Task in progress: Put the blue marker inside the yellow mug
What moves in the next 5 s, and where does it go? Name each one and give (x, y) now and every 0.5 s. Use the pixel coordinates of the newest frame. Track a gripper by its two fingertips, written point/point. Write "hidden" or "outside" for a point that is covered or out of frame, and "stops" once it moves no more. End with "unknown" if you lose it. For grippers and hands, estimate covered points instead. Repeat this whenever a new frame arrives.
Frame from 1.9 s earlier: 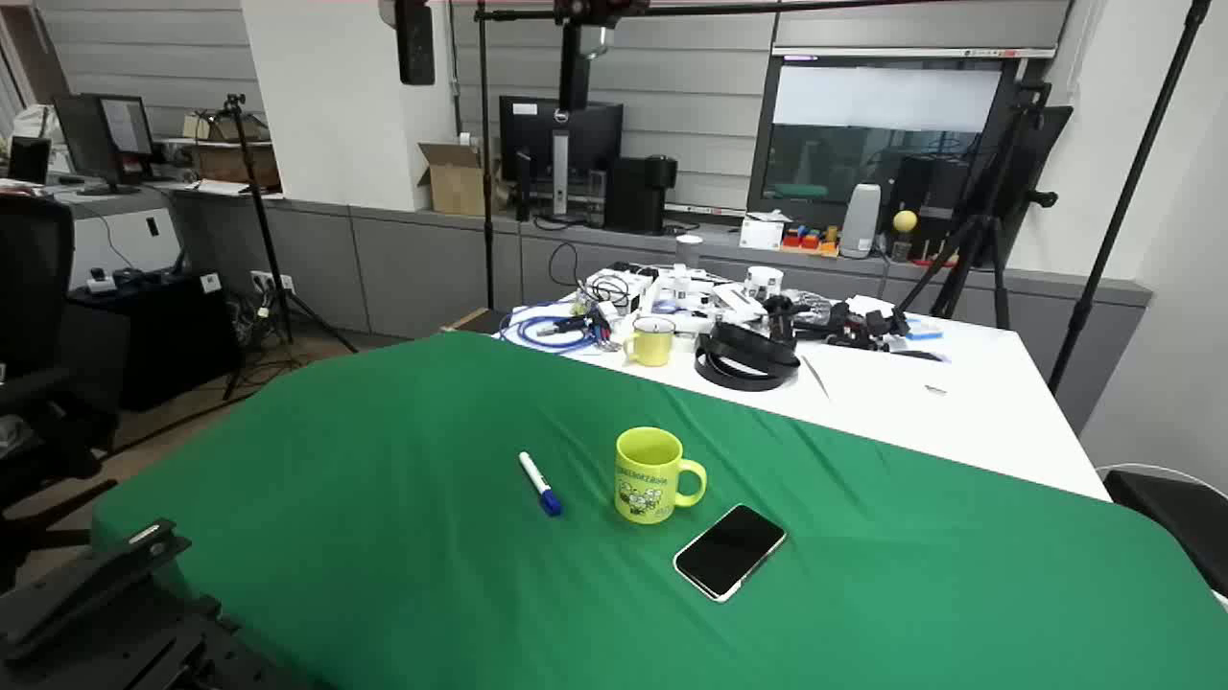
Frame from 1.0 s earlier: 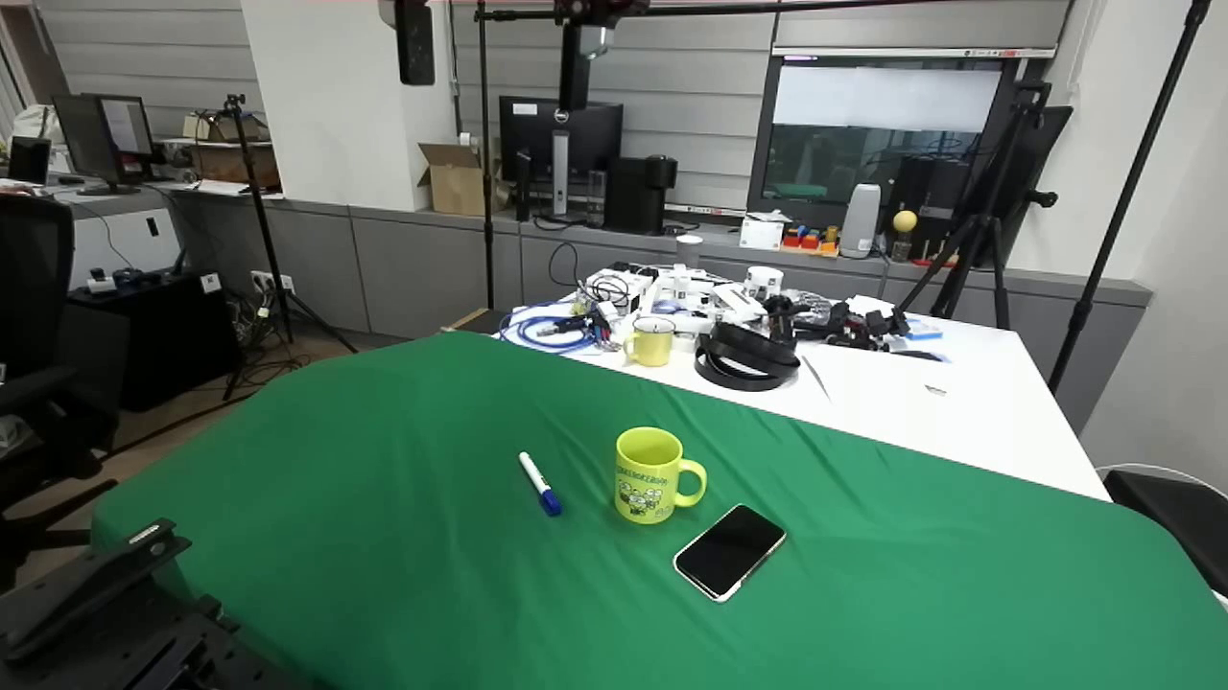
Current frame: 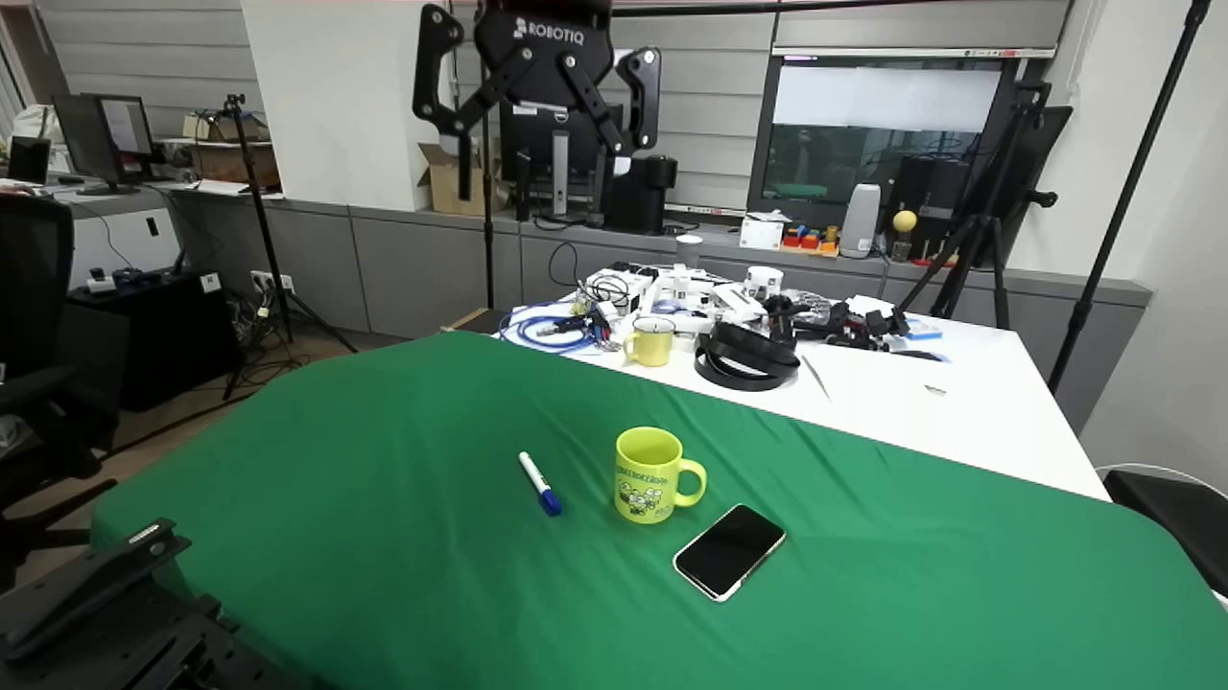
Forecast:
gripper: (599, 207)/(477, 197) (617, 200)/(530, 206) (621, 198)/(537, 205) (615, 223)/(548, 243) (590, 288)/(534, 310) (589, 294)/(533, 316) (587, 298)/(531, 319) (582, 358)/(525, 379) (579, 411)/(527, 437) (578, 440)/(525, 464) (566, 460)/(510, 483)

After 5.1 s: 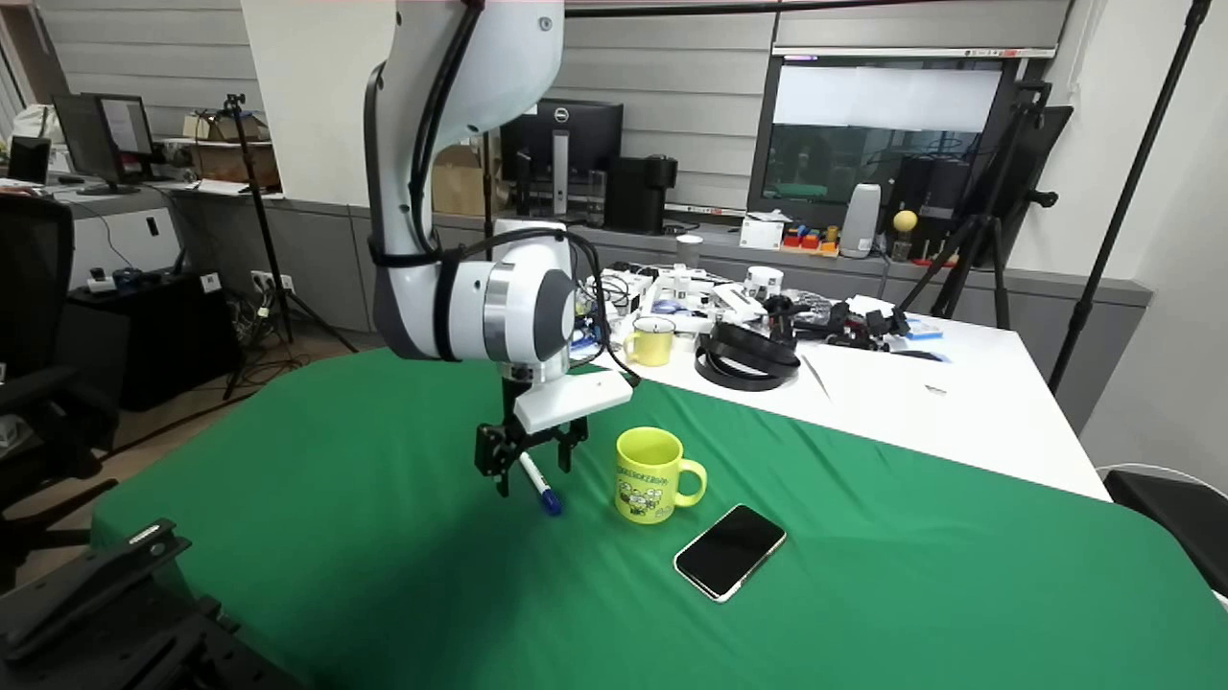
white marker with blue cap: (541, 485) (540, 485) (529, 487) (525, 489) (520, 490) (531, 480) (588, 447) (645, 415) (671, 409) (651, 446) (645, 471)
gripper: (563, 466)/(507, 489) (552, 486)/(505, 506) (552, 487)/(508, 505) (551, 492)/(512, 509) (540, 501)/(527, 506) (549, 484)/(537, 488) (610, 401)/(601, 404) (676, 371)/(672, 376) (712, 383)/(712, 388) (699, 422)/(698, 429) (702, 380)/(698, 401)

